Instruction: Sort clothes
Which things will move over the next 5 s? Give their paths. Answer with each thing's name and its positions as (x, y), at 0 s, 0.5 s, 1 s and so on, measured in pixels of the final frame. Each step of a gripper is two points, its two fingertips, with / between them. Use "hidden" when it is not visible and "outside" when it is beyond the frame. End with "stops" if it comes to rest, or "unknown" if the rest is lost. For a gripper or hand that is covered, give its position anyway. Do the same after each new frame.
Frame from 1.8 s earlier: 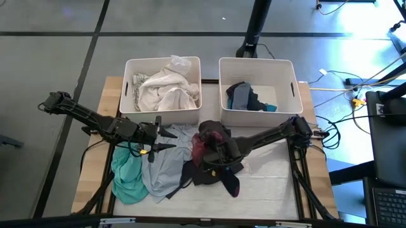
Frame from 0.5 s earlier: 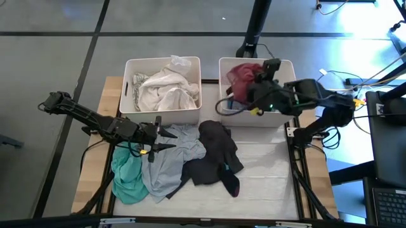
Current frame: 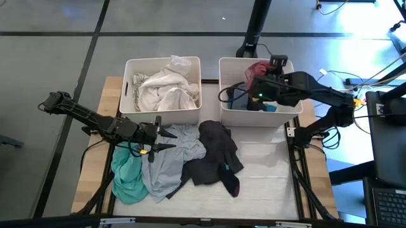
dark red cloth: (259, 78) (261, 92) (260, 96) (259, 99) stops
robot's right gripper: (267, 69)/(268, 69) (267, 87)/(267, 86) (259, 95)/(260, 94) (258, 94)/(258, 87) (237, 101)/(238, 91) (221, 135)/(218, 125) (216, 150)/(212, 142) (216, 150)/(211, 142) (215, 148)/(214, 147) (215, 147)/(215, 146) (213, 142)/(212, 141)

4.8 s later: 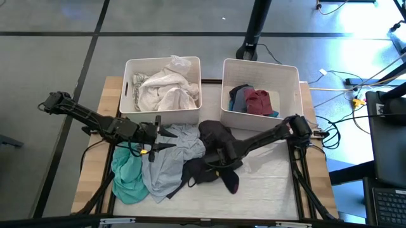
dark grey garment: (211, 156) (208, 154) (205, 152) (203, 143) (205, 135) (207, 129) (212, 126) (229, 111) (250, 92) (267, 81) (275, 68)
black sock with teal heel: (228, 178) (222, 174) (216, 170) (216, 163) (210, 171) (205, 180) (206, 181) stops
robot's left gripper: (178, 138)/(177, 145) (178, 138)/(177, 145) (178, 138)/(177, 145) (178, 138)/(177, 145) (178, 138)/(177, 145) (182, 134)/(182, 142) (189, 129)/(190, 135) stops
robot's right gripper: (215, 144)/(214, 144) (211, 138)/(211, 137) (210, 130)/(210, 130) (211, 120)/(211, 120) (214, 114)/(214, 114) (218, 107)/(218, 107) (220, 104)/(220, 103) (246, 77)/(246, 76) (290, 45)/(291, 44) (319, 27)/(320, 26) (315, 10)/(316, 9)

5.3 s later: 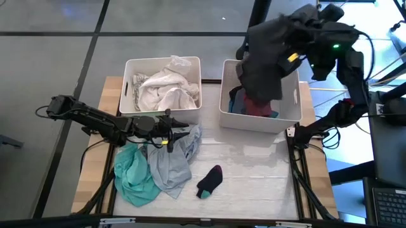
dark grey garment: (270, 58) (250, 79) (247, 83) (250, 89) stops
robot's left gripper: (189, 126)/(190, 133) (189, 126)/(190, 133) (189, 126)/(190, 133) (189, 126)/(190, 133) (189, 126)/(190, 133) (189, 126)/(190, 133) (189, 127)/(190, 133) (189, 127)/(190, 133) (188, 129)/(189, 136) (179, 139)/(178, 146) (174, 134)/(175, 139)
robot's right gripper: (300, 15)/(301, 14) (274, 45)/(274, 45) (266, 70)/(266, 69) (256, 88)/(256, 87) (253, 93)/(253, 92) (254, 94)/(253, 89) (255, 87)/(255, 79) (238, 98)/(237, 90) (214, 128)/(212, 120) (194, 147)/(192, 141) (178, 153)/(177, 146)

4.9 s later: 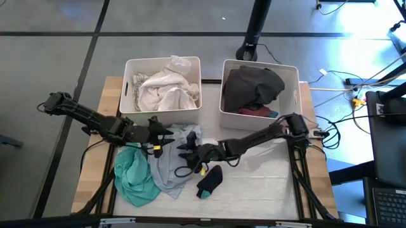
light blue shirt: (173, 159) (178, 158) (184, 158) (189, 157) (189, 157) (190, 156) (191, 156) (192, 156) (200, 150) (218, 133) (244, 108)
black sock with teal heel: (209, 182) (212, 183) (215, 185) (217, 186) stops
robot's right gripper: (179, 154)/(177, 148) (199, 152)/(196, 146) (223, 156)/(219, 151) (194, 157)/(191, 150) (196, 155)/(192, 150) (197, 152)/(195, 148) (199, 150)/(198, 150) (200, 142)/(200, 142) (213, 121)/(213, 121) (235, 94)/(236, 94) (266, 61)/(266, 61)

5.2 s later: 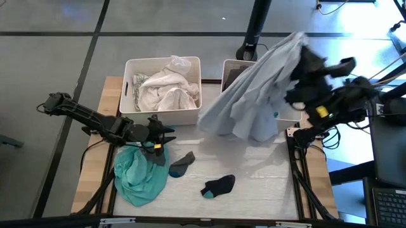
light blue shirt: (257, 95) (273, 82) (269, 80) (262, 84) (258, 91) stops
robot's right gripper: (294, 41)/(295, 41) outside outside (288, 15)/(288, 14) (252, 75)/(252, 75) (246, 92)/(246, 91) (248, 90)/(248, 86) (247, 78)/(250, 67) (231, 114)/(228, 103) (226, 162)/(221, 153) (221, 185)/(214, 178)

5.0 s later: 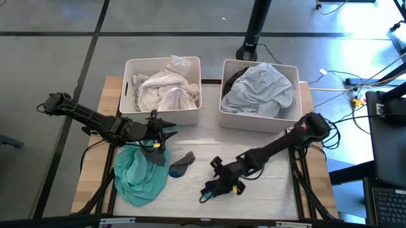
black sock with teal heel: (218, 186) (218, 186) (216, 184) (214, 177) (219, 141) (235, 97) (235, 101) (236, 107) stops
robot's right gripper: (221, 185)/(214, 178) (216, 186)/(213, 183) (219, 179)/(217, 177) (218, 173)/(218, 173) (222, 138)/(222, 138) (240, 94)/(240, 93) (238, 93)/(238, 90) (221, 124)/(219, 113) (199, 150)/(195, 141) (191, 161)/(188, 152) (191, 161)/(189, 155)

